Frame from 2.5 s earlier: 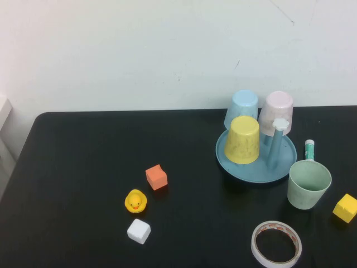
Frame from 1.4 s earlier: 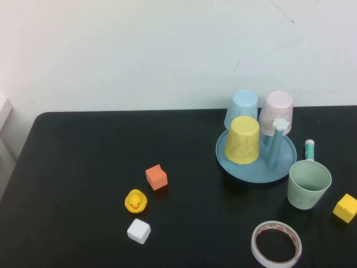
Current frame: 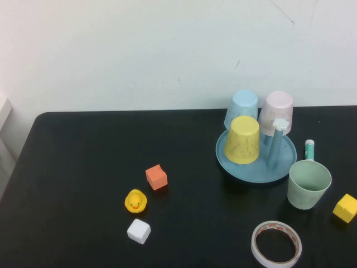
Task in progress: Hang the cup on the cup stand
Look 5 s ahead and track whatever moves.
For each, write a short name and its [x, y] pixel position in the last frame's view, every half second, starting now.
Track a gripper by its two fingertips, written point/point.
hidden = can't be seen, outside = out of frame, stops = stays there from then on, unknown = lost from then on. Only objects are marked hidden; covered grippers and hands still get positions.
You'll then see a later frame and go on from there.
light green cup: [308, 184] [308, 184] [308, 184] [308, 184] [308, 184] [308, 184] [308, 184] [308, 184] [308, 180] [306, 173] [286, 126]
robot's left gripper: outside outside outside outside outside outside outside [12, 243]/[12, 243] [23, 238]/[23, 238] [35, 202]/[44, 199] [69, 225]/[48, 190]
robot's right gripper: outside outside outside outside outside outside outside [353, 171]/outside [314, 180]/[330, 175] [313, 181]/[314, 181] [305, 91]/[306, 90]

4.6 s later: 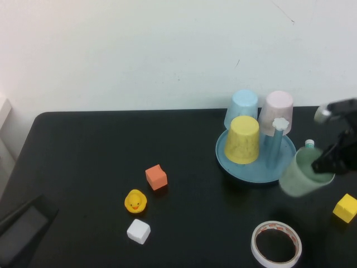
light green cup: [306, 172] [253, 136] [89, 185] [60, 225] [49, 245] [48, 231] [62, 168] [75, 104] [196, 97] [277, 100] [288, 103]
robot's left gripper: [38, 203]/[49, 195] [71, 227]/[47, 189] [73, 229]/[45, 188] [59, 219]/[30, 178] [56, 216]/[34, 184] [31, 192]/[16, 166] outside/[0, 102] [60, 44]/[93, 60] [222, 57]/[245, 81] [293, 73]/[314, 94] [305, 81]/[323, 100]
robot's right gripper: [316, 170]/[317, 169] [267, 78]/[269, 77] [100, 155]/[101, 152] [65, 205]/[65, 203] [54, 219]/[55, 215] [63, 242]/[67, 203] [141, 218]/[143, 181] outside outside outside outside

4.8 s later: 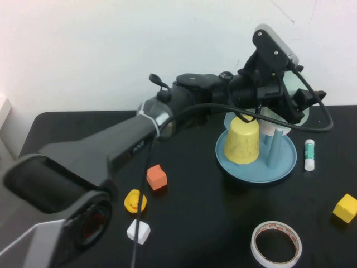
light green cup: [288, 100] [286, 107] [284, 113] [282, 120] [280, 131] [279, 139] stops
robot's left gripper: [302, 73]/[321, 92] [296, 85]/[315, 102] [294, 90]/[313, 106] [292, 87]/[312, 101] [290, 89]/[312, 102] [293, 59]/[300, 66] outside outside outside [16, 158]/[16, 158] [60, 231]/[61, 231]

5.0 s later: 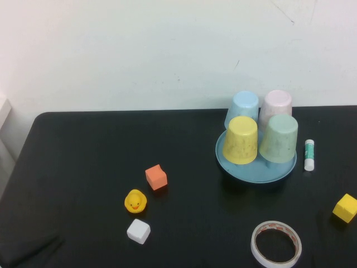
robot's left gripper: [60, 231]/[61, 231] outside outside outside stops

